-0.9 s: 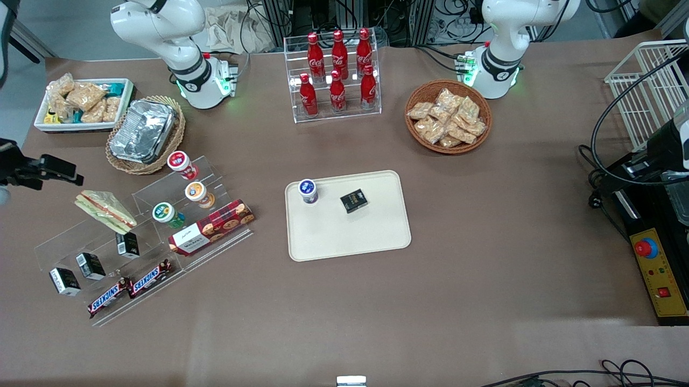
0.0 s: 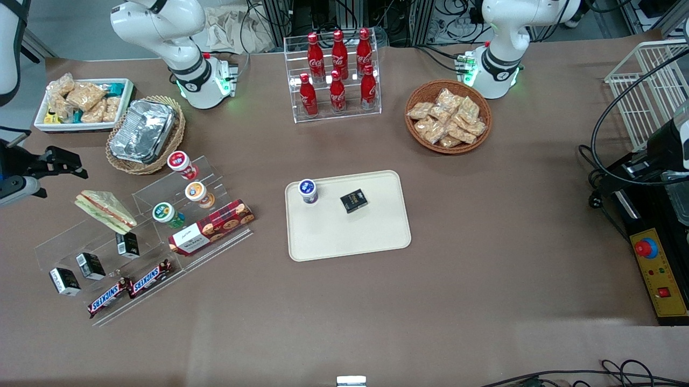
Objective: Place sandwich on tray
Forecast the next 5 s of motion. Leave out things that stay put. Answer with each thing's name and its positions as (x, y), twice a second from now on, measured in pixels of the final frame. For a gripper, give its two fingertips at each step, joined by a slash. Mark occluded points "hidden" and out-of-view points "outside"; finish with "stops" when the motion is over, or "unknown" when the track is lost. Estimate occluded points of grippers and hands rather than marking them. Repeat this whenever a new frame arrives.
wrapped sandwich: (105, 210) (105, 210) (105, 210) (105, 210) (103, 212) (103, 216) (176, 209) (248, 201) (303, 217) (337, 231) (341, 236)
gripper: (46, 193)/(83, 175) (44, 209)/(78, 187) (73, 217)/(102, 197) (88, 222)/(115, 202) (99, 218)/(111, 209) (89, 221)/(99, 211) (141, 216)/(146, 208) (237, 205)/(238, 197) (300, 220)/(300, 213) (339, 238)/(337, 232) (341, 242)/(340, 236)

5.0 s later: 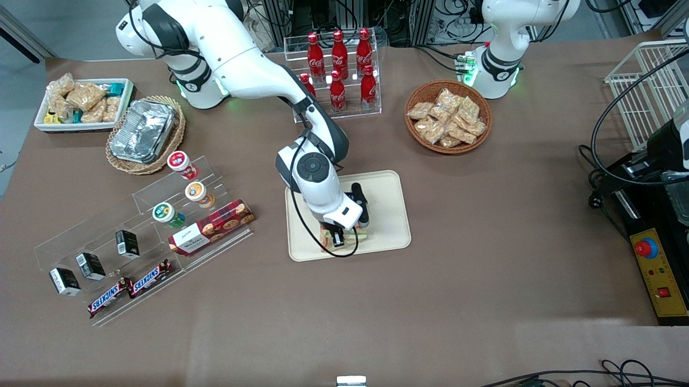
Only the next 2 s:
gripper: (341, 242)/(340, 236) (339, 242)/(338, 236) (339, 248)/(338, 225) (312, 229)/(322, 199) (209, 205)/(239, 179)

